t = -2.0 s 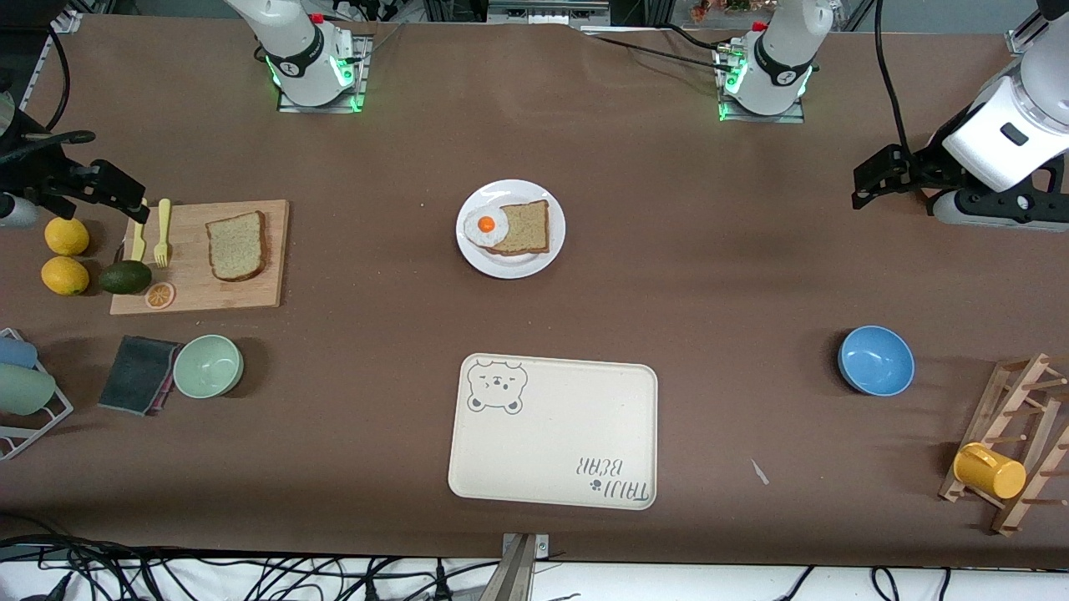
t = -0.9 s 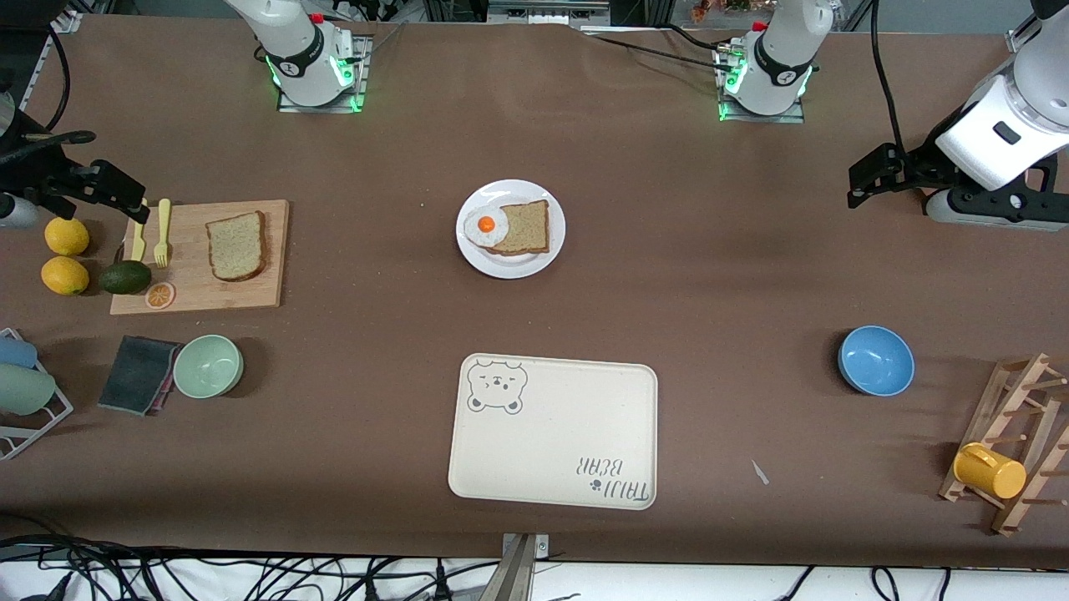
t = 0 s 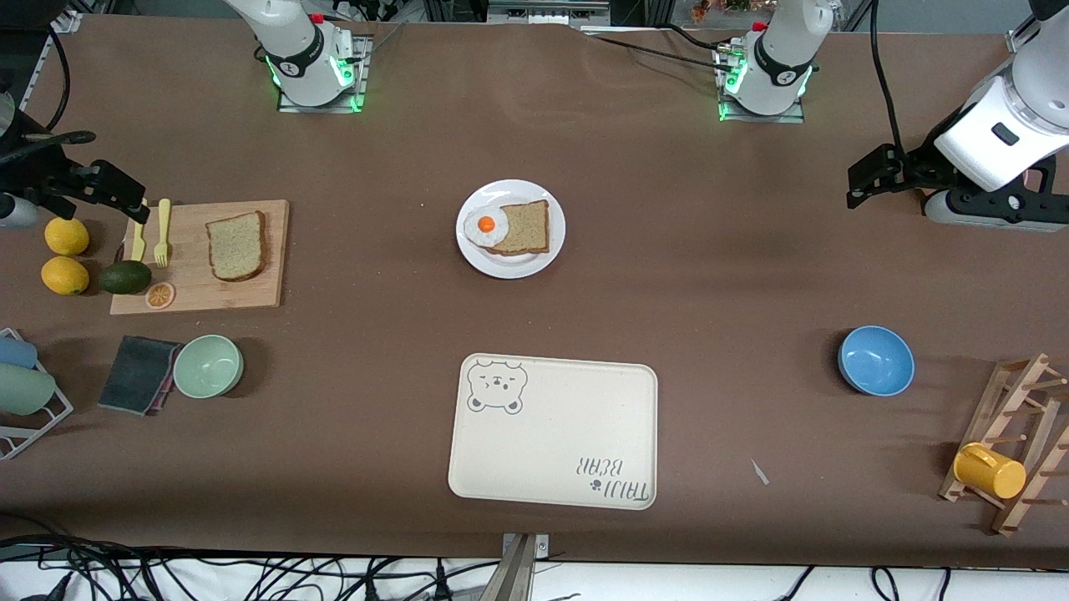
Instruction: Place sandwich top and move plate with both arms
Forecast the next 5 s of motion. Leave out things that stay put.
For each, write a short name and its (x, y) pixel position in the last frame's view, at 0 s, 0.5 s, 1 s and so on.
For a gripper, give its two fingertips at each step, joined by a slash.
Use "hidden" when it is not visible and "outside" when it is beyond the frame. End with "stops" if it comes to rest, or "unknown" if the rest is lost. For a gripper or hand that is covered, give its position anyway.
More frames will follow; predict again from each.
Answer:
robot's right gripper: (76, 214)/(143, 218) (76, 214)/(143, 218) (77, 215)/(144, 218) (140, 243)/(203, 242) (209, 269)/(263, 267) (222, 252)/(270, 249) (230, 253)/(274, 250) (246, 253)/(262, 253) (252, 253)/(257, 253) (243, 250)/(247, 250) (321, 239)/(325, 239)

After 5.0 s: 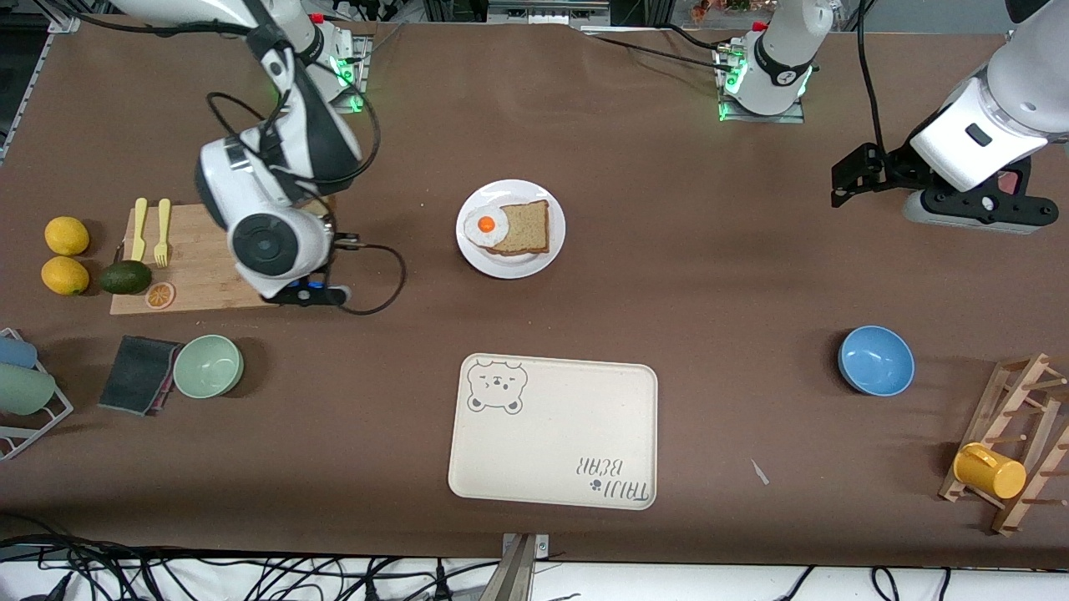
robot's left gripper: (835, 200)/(902, 209) (829, 215)/(895, 224) (826, 220)/(891, 228) (812, 228)/(875, 238) (810, 231)/(873, 240) (778, 227)/(840, 239) (740, 241)/(794, 254) (688, 276)/(737, 289) (656, 286)/(698, 299) (593, 289)/(625, 309) (552, 263)/(580, 288)
robot's right gripper: (325, 238)/(329, 239) (444, 215)/(448, 216) (498, 219)/(502, 219) (520, 221)/(524, 221) (514, 222)/(544, 225) (497, 228)/(542, 232) (419, 240)/(471, 241) (297, 236)/(354, 241) (156, 201)/(219, 204) (118, 193)/(183, 190) (103, 198)/(169, 200)

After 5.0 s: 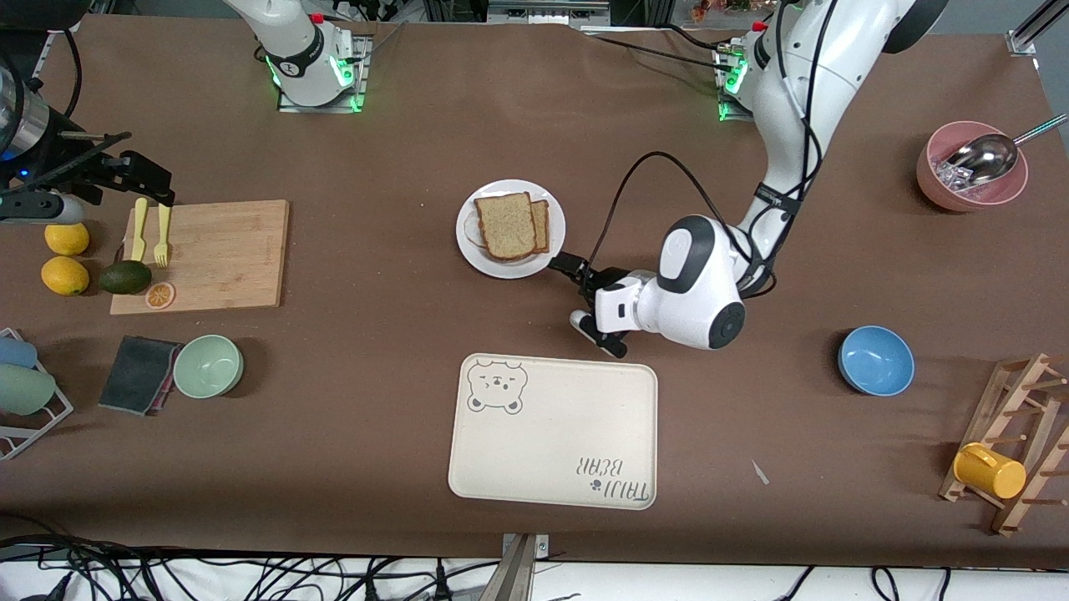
light brown bread slice: (504, 225) (504, 225) (504, 225) (504, 225) (502, 226) (491, 230) (493, 244) (504, 270) (537, 312) (575, 367) (578, 412)
darker toast slice: (518, 227) (518, 227) (518, 227) (518, 227) (516, 227) (511, 227) (514, 239) (524, 261) (556, 301) (593, 351) (591, 392)
white round plate: (511, 229) (511, 229) (511, 229) (511, 229) (509, 228) (503, 229) (506, 241) (514, 264) (545, 306) (580, 361) (579, 406)
robot's left gripper: (551, 263)/(579, 287) (539, 261)/(559, 285) (536, 265)/(547, 279) (531, 263)/(540, 275) (529, 260)/(534, 267) (525, 258)/(526, 260) (527, 270)/(528, 271) (543, 294)/(544, 295) (582, 334)/(582, 335) (628, 381)/(629, 382) (624, 417)/(625, 417)

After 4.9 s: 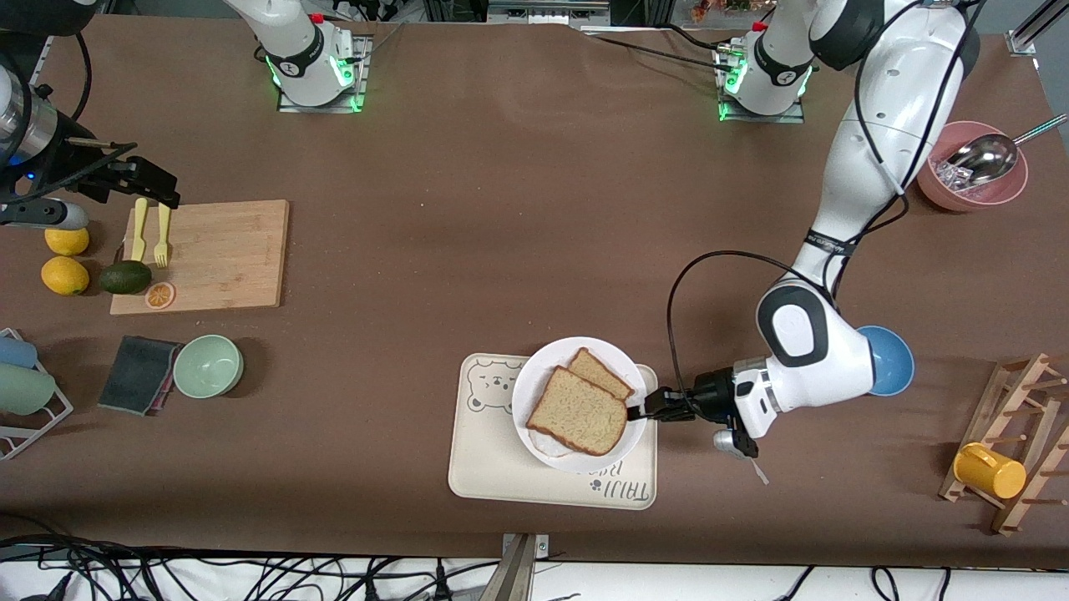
light brown bread slice: (578, 411) (577, 424) (568, 427) (559, 430) stops
darker toast slice: (591, 391) (586, 404) (577, 406) (567, 409) stops
white round plate: (580, 404) (576, 417) (567, 419) (557, 420) stops
robot's left gripper: (627, 415)/(628, 415) (623, 424)/(624, 424) (606, 428)/(607, 429) (601, 427)/(603, 428) (609, 435)/(628, 443) (647, 424)/(674, 444) (723, 398)/(756, 428) (757, 348)/(799, 383) (810, 281)/(868, 314) (873, 220)/(942, 234) (874, 226)/(943, 234)

